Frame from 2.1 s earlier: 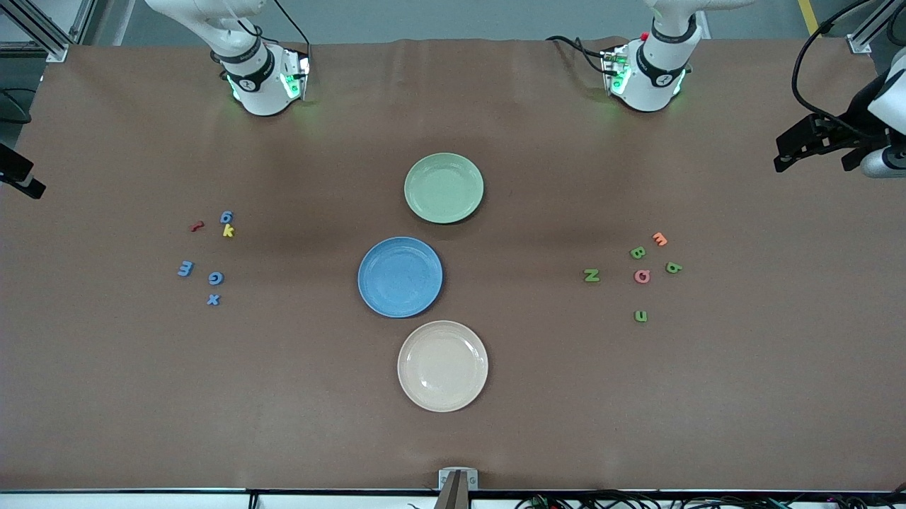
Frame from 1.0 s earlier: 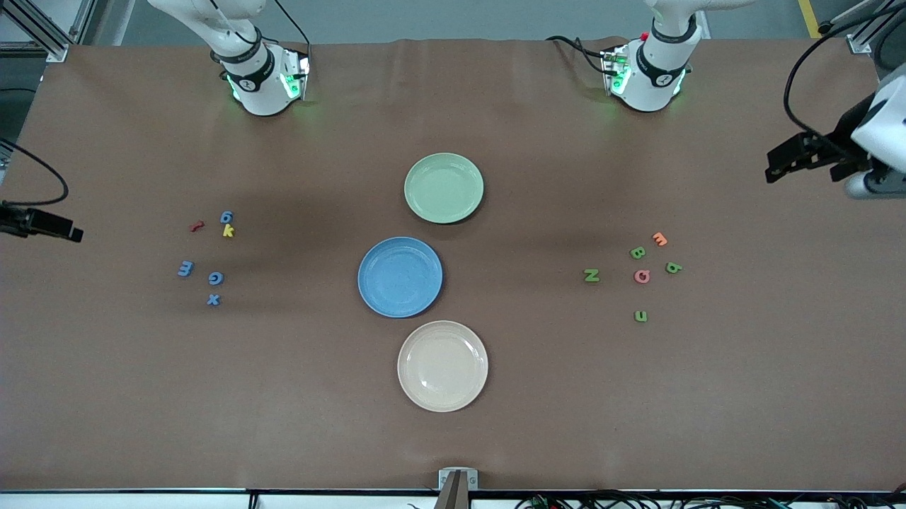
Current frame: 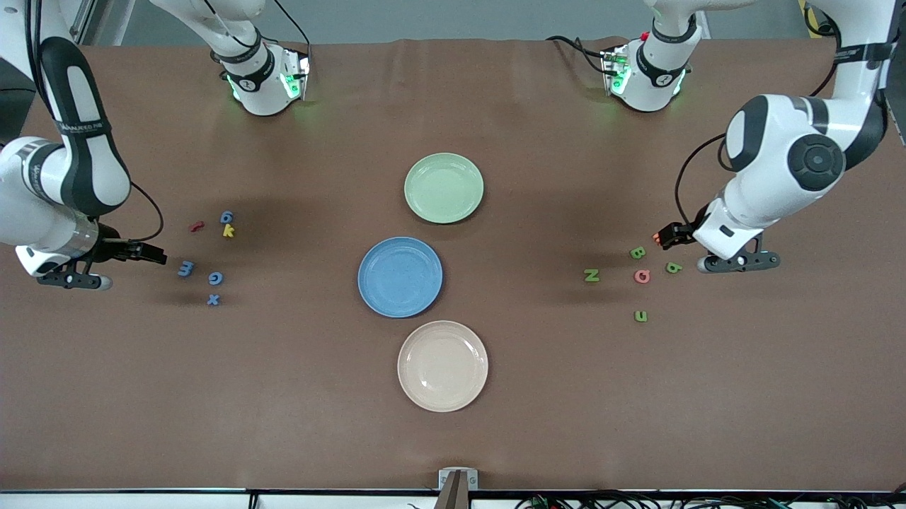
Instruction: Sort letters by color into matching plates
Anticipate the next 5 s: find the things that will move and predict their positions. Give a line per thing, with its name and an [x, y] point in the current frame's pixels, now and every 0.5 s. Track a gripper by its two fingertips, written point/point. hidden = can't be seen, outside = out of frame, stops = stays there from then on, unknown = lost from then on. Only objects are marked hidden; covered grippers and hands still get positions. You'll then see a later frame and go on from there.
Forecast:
robot's left gripper: [666, 247]/[706, 244] [648, 248]/[680, 242] [631, 257]/[658, 250] [628, 260]/[653, 253] [626, 257]/[649, 251] [627, 257]/[648, 251] [629, 257]/[647, 251] [634, 260]/[646, 256] [617, 238]/[631, 236] [534, 214]/[548, 210] [472, 195]/[484, 188]
robot's right gripper: [125, 257]/[162, 260] [146, 268]/[181, 270] [158, 269]/[191, 271] [168, 268]/[196, 270] [171, 269]/[193, 270] [173, 270]/[190, 271] [175, 270]/[187, 271] [176, 270]/[186, 271] [177, 269]/[187, 270] [169, 263]/[179, 263] [213, 255]/[223, 256]

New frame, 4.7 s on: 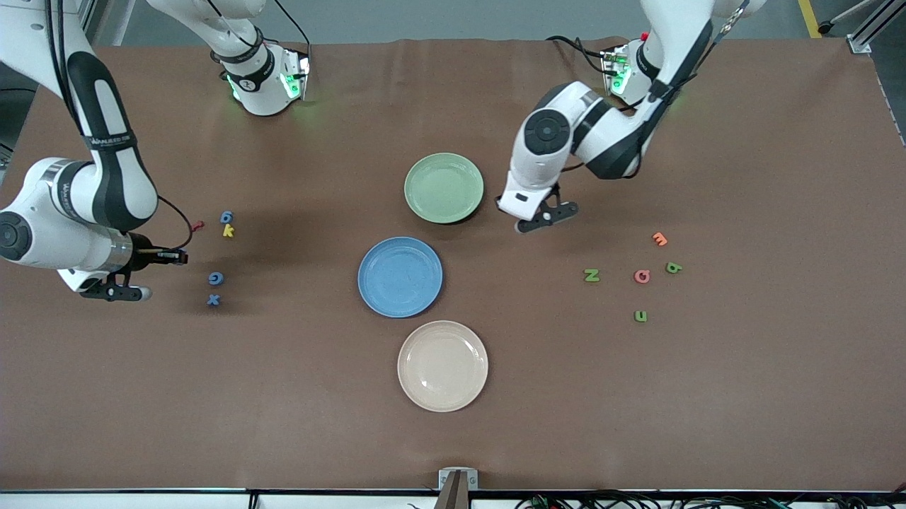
robot's left gripper: [514, 210]/[527, 206] [462, 189]/[473, 181] [439, 185]/[456, 171] [454, 218]/[483, 196] [529, 269]/[563, 255] [559, 280]/[594, 277] [580, 286]/[611, 286] [576, 280]/[603, 281] [582, 280]/[608, 281] [581, 275]/[604, 276] [584, 274]/[600, 275]
robot's right gripper: [175, 259]/[185, 259] [234, 253]/[245, 255] [321, 242]/[332, 245] [366, 254]/[376, 256] [389, 257]/[399, 259] [396, 258]/[406, 259] [397, 257]/[408, 259] [387, 256]/[417, 260] [349, 243]/[387, 251] [242, 259]/[282, 264] [159, 278]/[198, 279]

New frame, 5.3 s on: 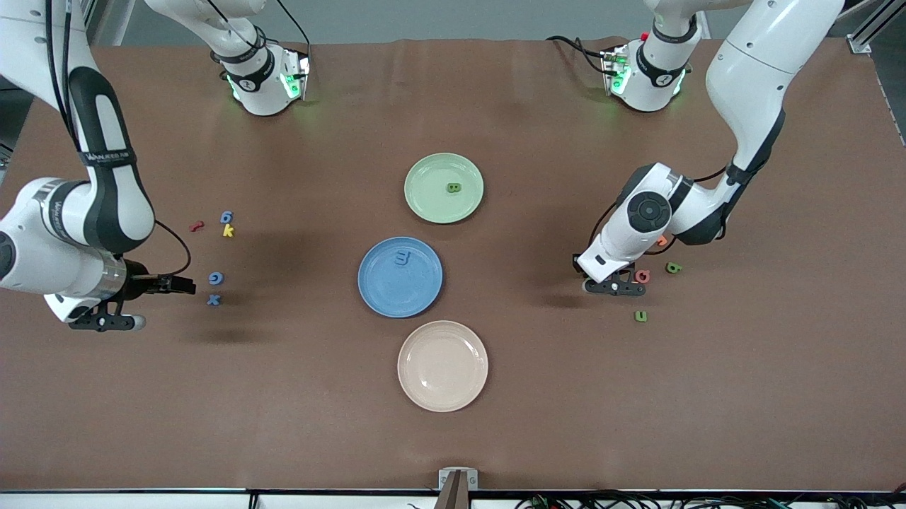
robot's left gripper: [585, 275]/[599, 276] [568, 263]/[582, 263] [509, 224]/[523, 223] [462, 190]/[475, 187] [437, 176]/[450, 173] [426, 190]/[457, 180] [458, 233]/[493, 218] [530, 282]/[566, 266] [614, 310]/[652, 298] [655, 313]/[685, 315] [628, 312]/[654, 317]
robot's right gripper: [155, 290]/[193, 290] [175, 288]/[211, 288] [190, 281]/[224, 280] [195, 277]/[228, 276] [202, 277]/[228, 277] [210, 278]/[226, 278] [211, 279]/[224, 279] [209, 280]/[222, 279] [213, 283]/[227, 283] [276, 283]/[290, 284] [349, 273]/[363, 276]

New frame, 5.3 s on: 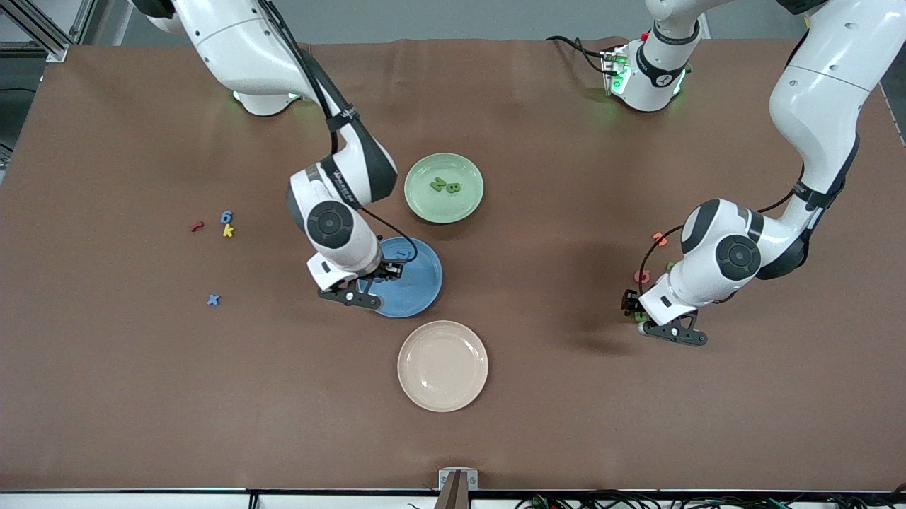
robot's left gripper: [627, 313]/[651, 318] [632, 313]/[655, 318] [634, 313]/[655, 317] [634, 313]/[654, 317] [635, 314]/[652, 317] [637, 317]/[647, 319] [639, 310]/[649, 311] [572, 265]/[584, 265] [514, 230]/[524, 228] [466, 195]/[476, 192] [441, 176]/[453, 172]
robot's right gripper: [373, 273]/[388, 276] [397, 271]/[410, 274] [406, 269]/[419, 272] [411, 268]/[424, 271] [407, 268]/[428, 272] [391, 258]/[423, 265] [307, 258]/[346, 270] [219, 285]/[258, 293] [183, 306]/[220, 308] [186, 308]/[221, 306] [197, 301]/[230, 299]

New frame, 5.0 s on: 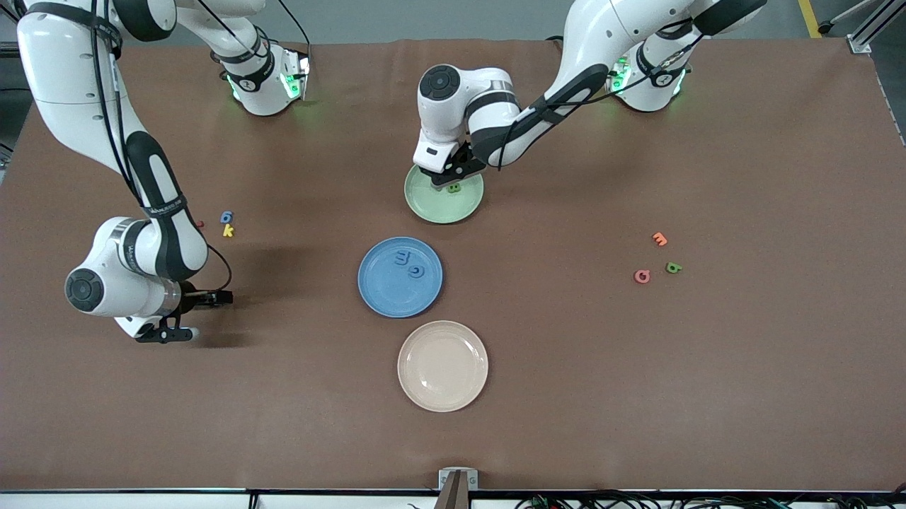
robot's left gripper: [442, 177]/[452, 173] [437, 195]/[468, 181] [505, 254]/[540, 240] [613, 298]/[649, 287] [685, 300]/[715, 282] [675, 293]/[695, 268] [684, 283]/[699, 257] [676, 280]/[688, 257] stops
robot's right gripper: [196, 301]/[229, 299] [203, 300]/[227, 298] [207, 300]/[222, 299] [210, 300]/[220, 300] [210, 299]/[220, 299] [222, 293]/[232, 292] [277, 286]/[288, 287] [337, 274]/[348, 276] [368, 272]/[379, 274] [377, 278]/[388, 280] [382, 281]/[392, 282]

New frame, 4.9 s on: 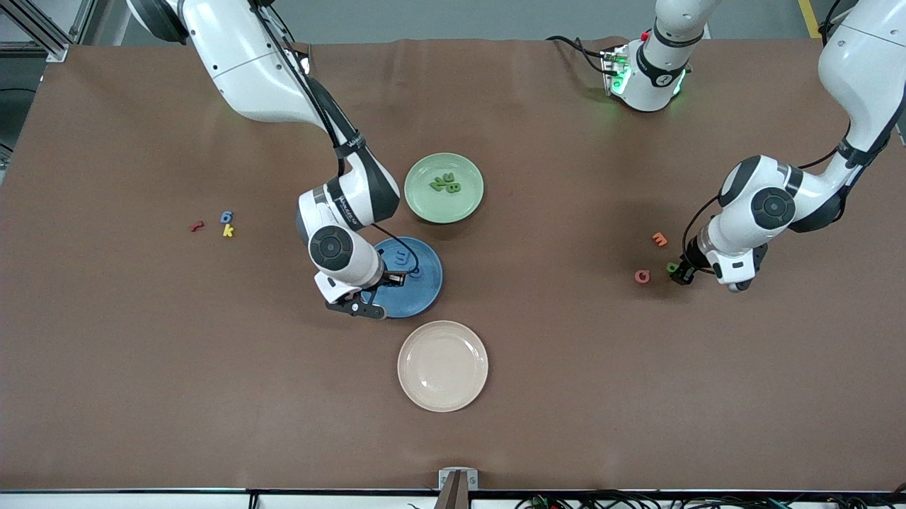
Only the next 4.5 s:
green letter P: [674, 267] [674, 267] [674, 267] [674, 267] hidden hidden hidden hidden [447, 204] hidden
robot's left gripper: [675, 278]/[684, 260] [674, 277]/[682, 261] [673, 276]/[679, 264] [676, 278]/[681, 269] [659, 277]/[664, 269] [576, 248]/[583, 240] [498, 214]/[505, 207] [452, 201]/[458, 194] [440, 208]/[457, 189] [475, 264]/[501, 236]
robot's right gripper: [380, 280]/[390, 282] [383, 281]/[393, 283] [379, 280]/[399, 283] [357, 258]/[386, 263] [272, 237]/[310, 245] [212, 234]/[253, 240] [177, 241]/[216, 243] [181, 232]/[216, 234] [191, 226]/[225, 227] [195, 219]/[228, 222]

